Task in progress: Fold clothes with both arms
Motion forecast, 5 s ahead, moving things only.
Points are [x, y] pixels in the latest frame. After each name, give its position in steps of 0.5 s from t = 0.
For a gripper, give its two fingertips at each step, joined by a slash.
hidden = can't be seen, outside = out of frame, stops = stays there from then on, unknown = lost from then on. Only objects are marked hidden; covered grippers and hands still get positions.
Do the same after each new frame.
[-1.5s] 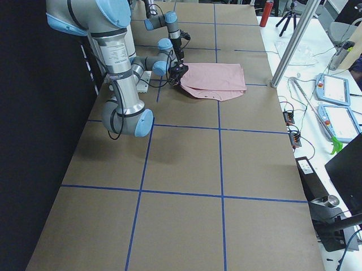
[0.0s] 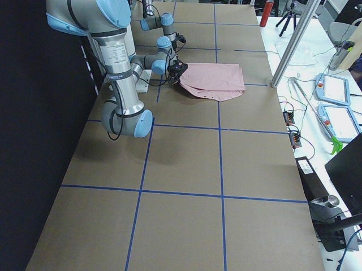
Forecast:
pink shirt: [213, 81] [210, 83] [207, 84] stops
robot's left gripper: [175, 65]/[175, 65] [167, 55]/[167, 55] [189, 50]/[189, 50] [209, 58]/[209, 58] [214, 60]/[214, 60] [229, 62]/[231, 64] [232, 51]/[236, 54] [228, 32]/[229, 35] [226, 8]/[223, 13] outside outside
robot's right gripper: [179, 82]/[179, 82] [167, 73]/[167, 73] [190, 72]/[190, 72] [212, 80]/[212, 80] [215, 81]/[215, 81] [234, 89]/[230, 93] [247, 92]/[239, 102] [250, 115]/[246, 129] [251, 146]/[252, 163] [238, 155]/[239, 174] [227, 159]/[229, 178]

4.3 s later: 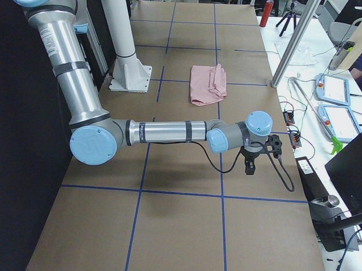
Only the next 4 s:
robot's left gripper: outside/[220, 4] outside outside outside outside outside stops
robot's right gripper: [246, 152]/[248, 171] [232, 158]/[233, 177] [222, 159]/[225, 177] [215, 156]/[219, 175] [215, 155]/[219, 173] [212, 153]/[216, 171] [210, 154]/[215, 171] [205, 164]/[211, 183] [199, 170]/[205, 189]

